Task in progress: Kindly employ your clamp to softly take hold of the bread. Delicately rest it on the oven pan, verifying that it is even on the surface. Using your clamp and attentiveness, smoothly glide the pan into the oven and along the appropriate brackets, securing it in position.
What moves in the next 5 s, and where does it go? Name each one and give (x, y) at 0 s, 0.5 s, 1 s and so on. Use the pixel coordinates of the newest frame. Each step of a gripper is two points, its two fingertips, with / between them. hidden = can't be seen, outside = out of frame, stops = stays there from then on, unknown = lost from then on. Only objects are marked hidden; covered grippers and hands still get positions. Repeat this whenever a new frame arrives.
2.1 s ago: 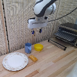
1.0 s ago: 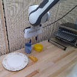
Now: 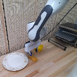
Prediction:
golden bread loaf: (33, 58) (33, 58) (34, 58) (34, 58) (33, 57) (34, 49) (34, 40) (36, 35) (38, 31) (40, 27) (46, 26)
gripper: (37, 51)/(32, 54) (37, 55)/(32, 58) (39, 57)/(33, 59) (38, 57)/(34, 59) (36, 57)/(32, 59) (36, 48)/(32, 49) (37, 39)/(33, 40) (38, 34)/(33, 35) (38, 31)/(33, 31) (42, 28)/(37, 27) (49, 27)/(45, 27)

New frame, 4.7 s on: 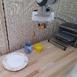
golden bread loaf: (42, 26) (49, 27) (53, 27) (55, 28) (57, 28) (59, 29) (61, 31) (63, 33) (63, 35) stops
gripper: (45, 27)/(40, 27) (52, 27)/(47, 27) (55, 28)/(51, 28) (55, 29)/(52, 28) (58, 29)/(55, 28) (61, 30)/(58, 29) (63, 32)/(61, 31) (65, 34)/(62, 33) (65, 35)/(62, 34) (66, 33)/(61, 32) (67, 26)/(62, 25)

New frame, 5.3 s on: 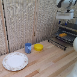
gripper: (66, 24)/(60, 24) (63, 22)/(57, 21) (64, 19)/(57, 18) (67, 17)/(60, 18) (71, 16)/(63, 19) (71, 16)/(64, 19) (70, 17)/(63, 21) (69, 15)/(62, 20) (68, 14)/(62, 20) (67, 15)/(62, 21) (60, 20)/(57, 26)

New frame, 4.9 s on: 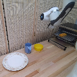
golden bread loaf: (63, 35) (63, 35) (63, 35) (63, 35) (63, 35) (63, 35) (63, 35) (64, 34) (64, 34) (65, 34) (67, 33)
gray ridged oven pan: (66, 35) (66, 35) (66, 35) (66, 35) (66, 35) (66, 35) (66, 35) (67, 35) (67, 35) (68, 34) (70, 34)
gripper: (62, 19)/(58, 24) (55, 25)/(53, 31) (57, 29)/(55, 35) (59, 32)/(57, 38) (62, 34)/(59, 39) (63, 36)/(60, 40) (62, 37)/(61, 39) (62, 36)/(61, 38) (63, 35)/(62, 37) (64, 35)/(63, 37) (65, 35)/(64, 36)

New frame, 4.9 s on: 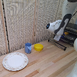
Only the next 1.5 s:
golden bread loaf: (67, 33) (68, 32) stops
gray ridged oven pan: (70, 34) (71, 33) stops
gripper: (65, 35)/(64, 37) (67, 34)/(66, 36) (68, 34)/(67, 36) (66, 32)/(63, 37)

